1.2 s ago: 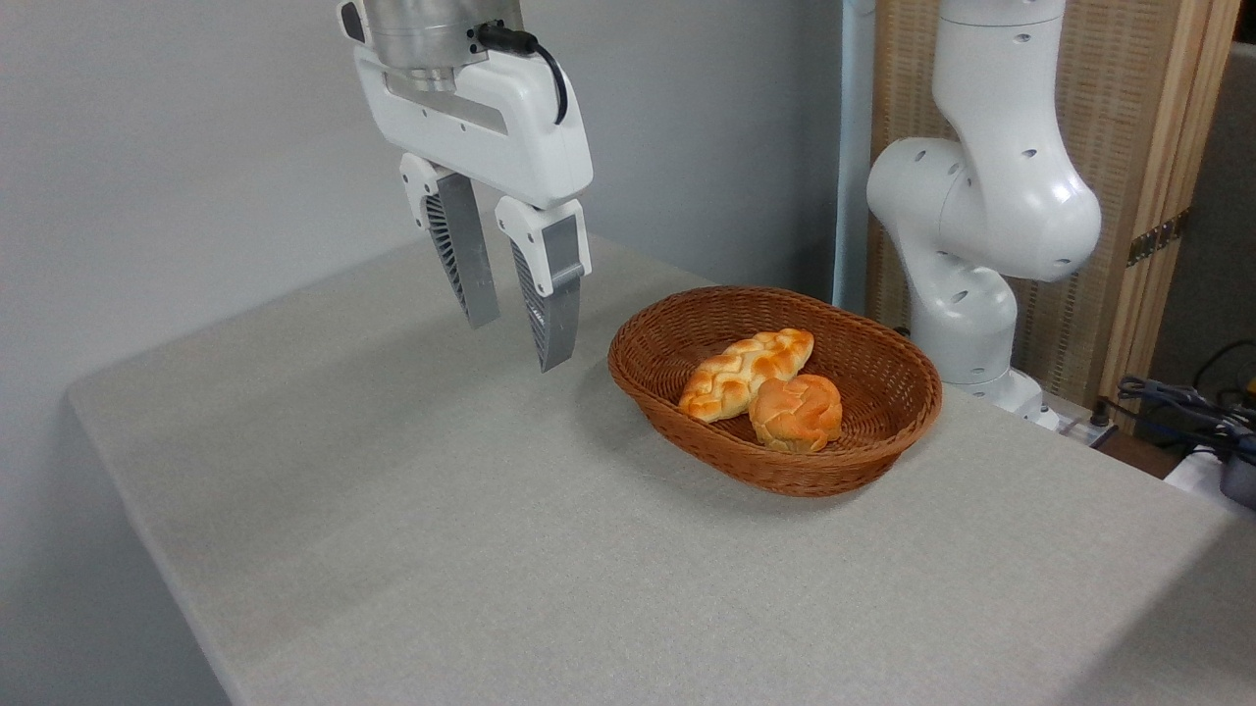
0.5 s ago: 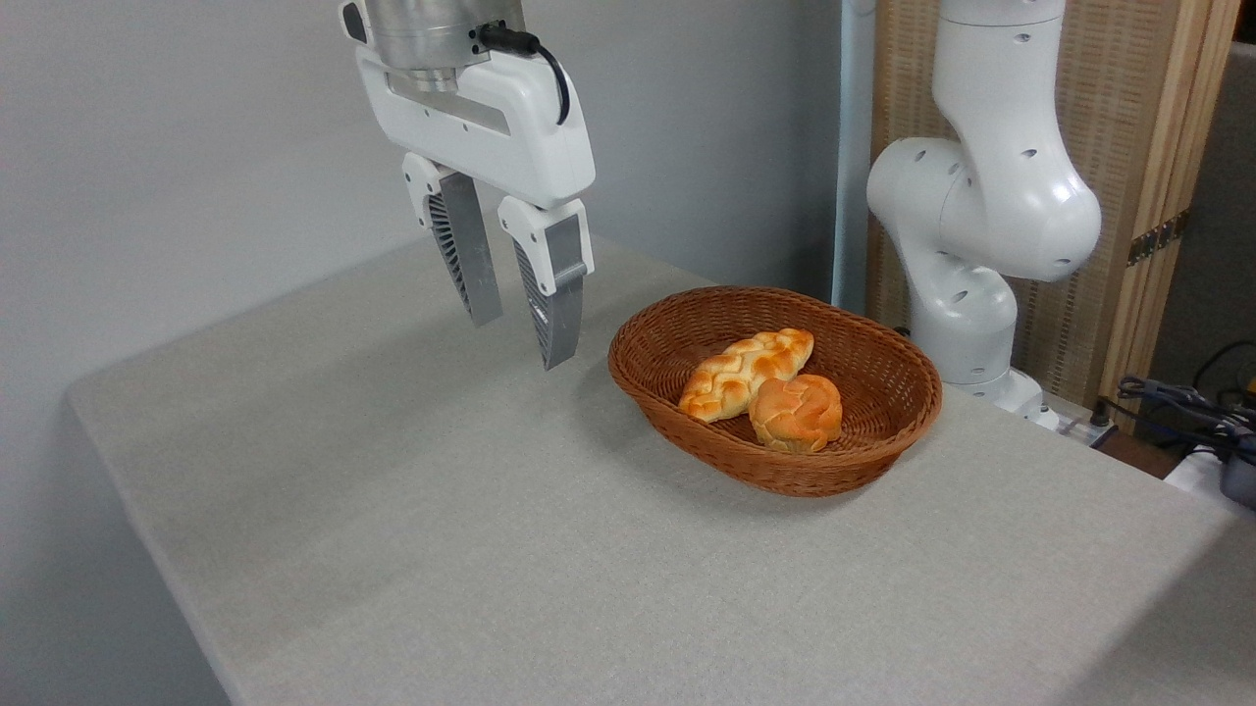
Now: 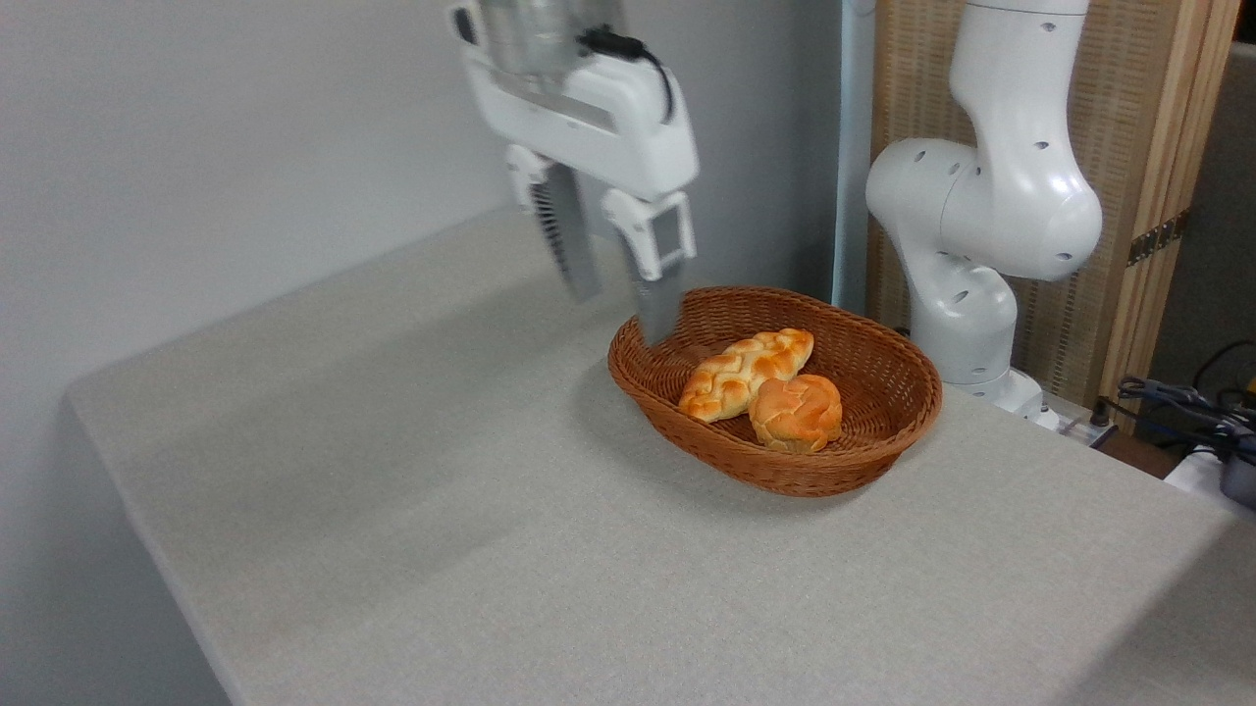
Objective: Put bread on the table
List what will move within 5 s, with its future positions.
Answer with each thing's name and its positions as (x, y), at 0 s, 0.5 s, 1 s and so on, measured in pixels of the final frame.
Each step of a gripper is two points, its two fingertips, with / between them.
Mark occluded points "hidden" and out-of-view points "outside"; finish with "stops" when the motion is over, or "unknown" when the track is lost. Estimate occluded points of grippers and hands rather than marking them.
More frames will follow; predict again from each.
round bread roll: (795, 414) (795, 414) (795, 414) (798, 416) (804, 419) (806, 417) (805, 412) (718, 363) (570, 418) (495, 449) (477, 451)
white gripper with gray fingers: (585, 296)/(659, 341) (728, 314)/(783, 359) (752, 363)/(803, 407) (768, 391)/(818, 433) (776, 397)/(823, 437) (781, 400)/(820, 431) (787, 402)/(813, 422) (704, 352)/(722, 367) (564, 406)/(571, 424) (491, 439)/(497, 460) (473, 442)/(479, 465)

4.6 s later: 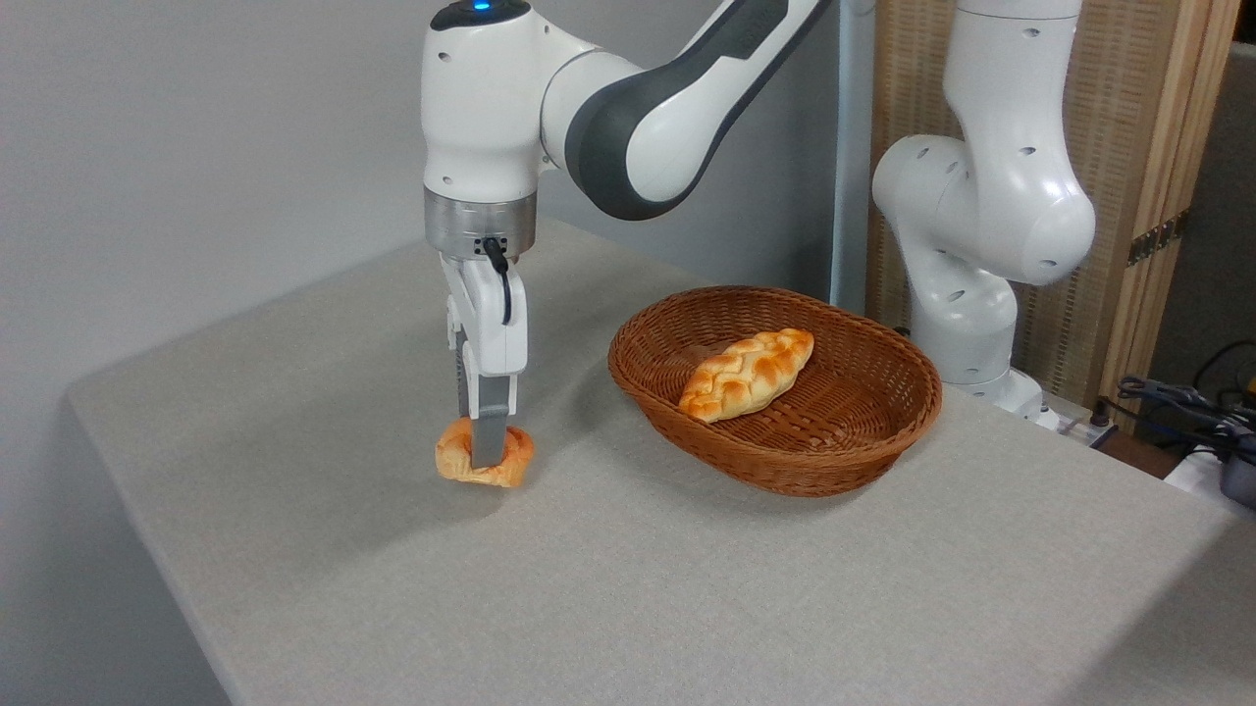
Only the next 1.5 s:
round bread roll: (485, 453) (475, 451) (459, 518) (459, 518)
white gripper with gray fingers: (481, 443)/(487, 465) (471, 441)/(477, 465) (451, 414)/(467, 471) (466, 334)/(505, 387)

